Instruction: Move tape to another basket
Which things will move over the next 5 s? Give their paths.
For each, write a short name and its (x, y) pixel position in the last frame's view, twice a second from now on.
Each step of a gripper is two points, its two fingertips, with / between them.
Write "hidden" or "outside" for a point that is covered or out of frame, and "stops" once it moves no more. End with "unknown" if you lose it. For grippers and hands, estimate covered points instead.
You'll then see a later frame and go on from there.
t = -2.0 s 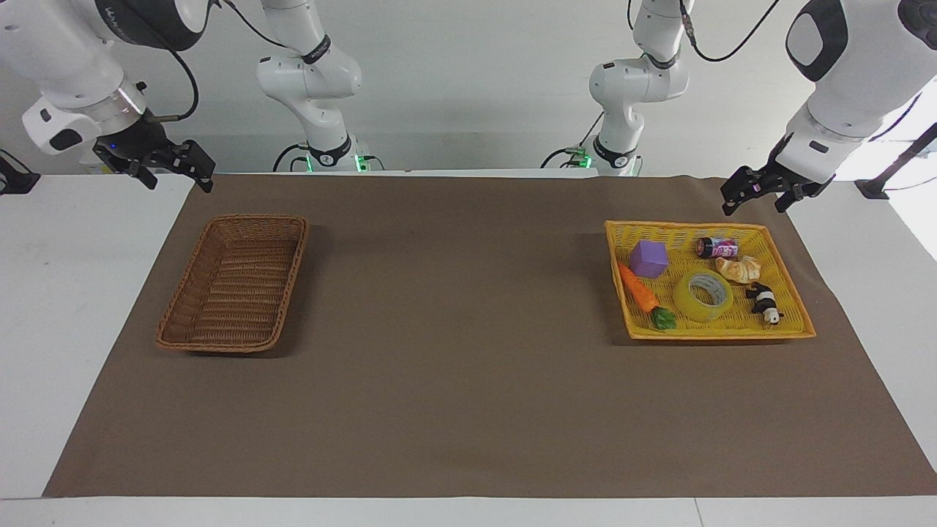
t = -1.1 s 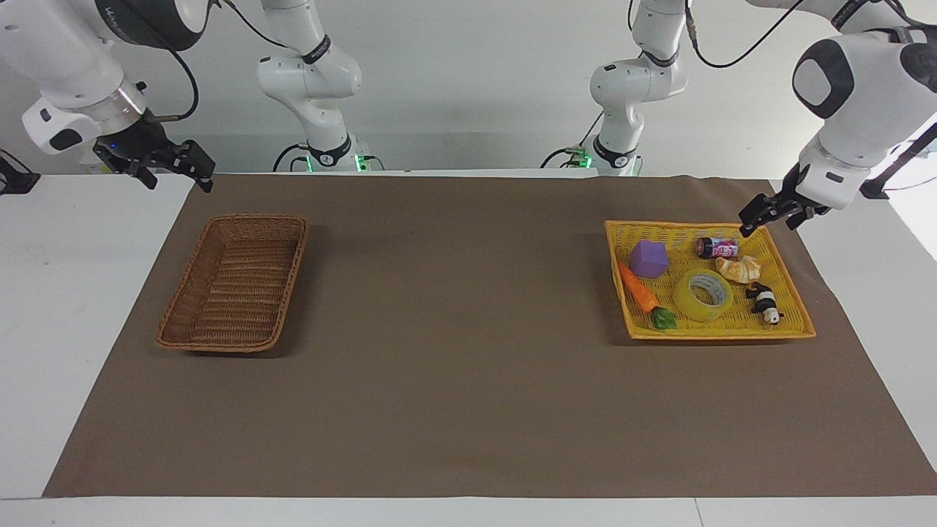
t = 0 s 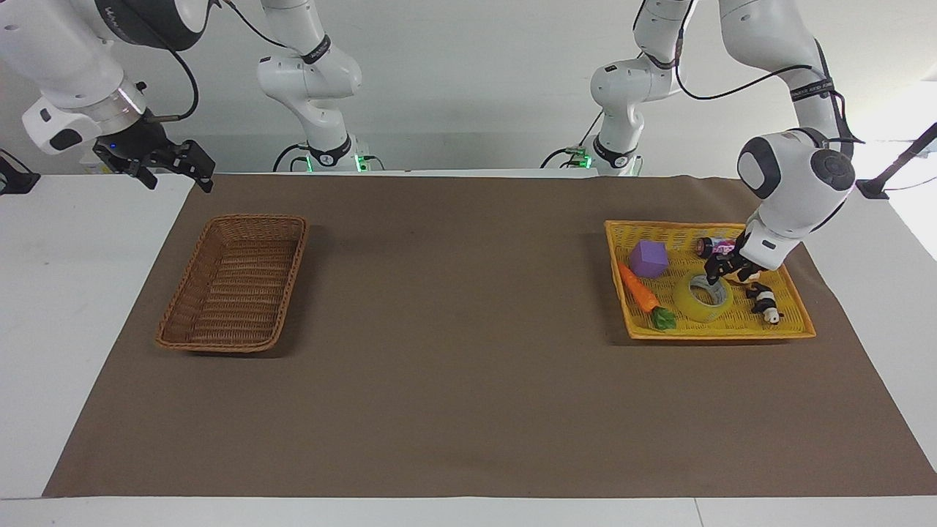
yellow tape roll: (703, 296) (703, 296) (699, 293) (665, 288) (562, 264) (514, 249) stops
robot's left gripper: (713, 283)/(742, 279) (705, 295)/(733, 293) (709, 298)/(719, 297) (721, 293)/(731, 292) (536, 259)/(545, 257) (547, 264)/(556, 262) (543, 262)/(552, 260) (533, 258)/(542, 256) stops
robot's right gripper: (155, 185)/(207, 188) (155, 185)/(207, 188) (155, 185)/(207, 188) (155, 185)/(207, 188) (155, 185)/(207, 188) (161, 187)/(213, 187) (320, 213)/(354, 188) (456, 244)/(482, 220) (476, 263)/(500, 242) (487, 262)/(511, 242) (493, 258)/(517, 239)

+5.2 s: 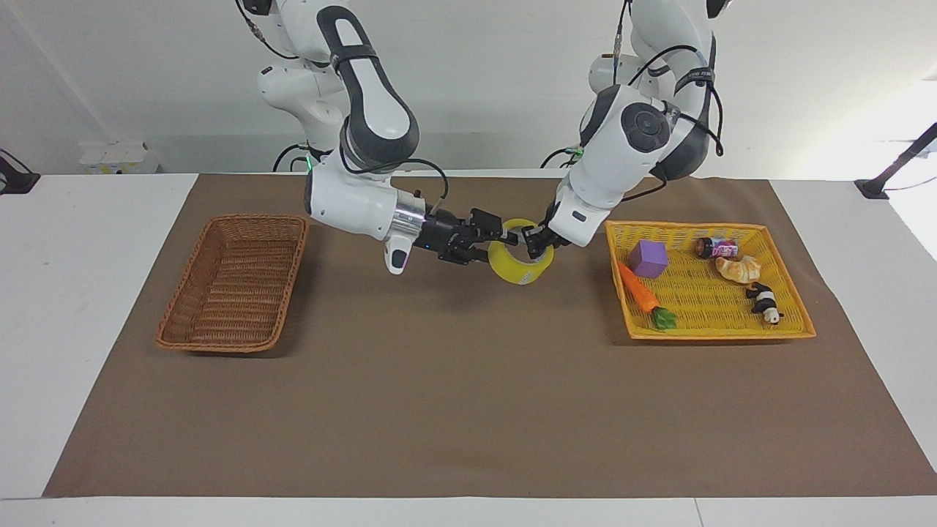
yellow tape roll: (520, 252) (523, 250) (518, 251) (450, 265) (289, 257) (256, 254) (252, 261) (248, 265) (243, 268) stops
robot's left gripper: (533, 256)/(542, 254) (534, 255)/(543, 253) (574, 234)/(604, 228) (738, 222)/(780, 218) (738, 222)/(781, 218) (734, 222)/(777, 219) (729, 215)/(775, 213) (714, 210)/(764, 210) stops
robot's right gripper: (496, 258)/(516, 241) (499, 258)/(513, 246) (499, 258)/(513, 245) (428, 275)/(441, 262) (268, 266)/(276, 252) (236, 264)/(242, 251) (235, 271)/(242, 258) (233, 272)/(240, 259) (217, 281)/(235, 256) (192, 254)/(231, 229) (161, 214)/(213, 203)

